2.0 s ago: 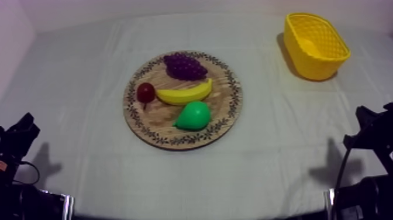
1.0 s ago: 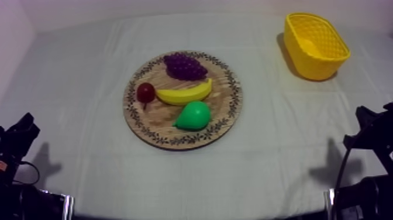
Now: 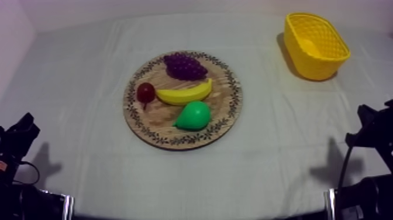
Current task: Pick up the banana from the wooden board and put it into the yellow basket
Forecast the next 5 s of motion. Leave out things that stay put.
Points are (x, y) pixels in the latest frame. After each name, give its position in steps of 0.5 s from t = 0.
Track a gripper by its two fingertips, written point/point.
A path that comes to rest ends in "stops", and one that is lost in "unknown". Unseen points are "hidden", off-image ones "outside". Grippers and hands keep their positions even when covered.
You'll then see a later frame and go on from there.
robot's right gripper: (361, 109)/(361, 109) (374, 75)/(374, 75) (370, 19)/(370, 19) outside outside (238, 2)/outside (222, 23)/outside (206, 47)/(215, 13) (187, 85)/(191, 55) (181, 103)/(183, 77) (184, 102)/(186, 78)

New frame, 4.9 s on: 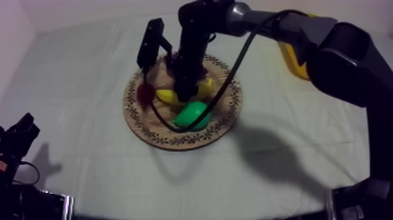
yellow banana: (185, 95) (186, 91) (194, 67) hidden (333, 3) (325, 27) (316, 42) (314, 46) (313, 49) stops
robot's right gripper: (183, 100)/(185, 76) (186, 104)/(186, 87) (187, 80)/(189, 68) (239, 1)/outside outside (316, 23)/(325, 21) (310, 33)/(326, 29) (339, 14)/(347, 13) (363, 47)/(363, 47) (357, 100)/(357, 100) (360, 108)/(360, 108)

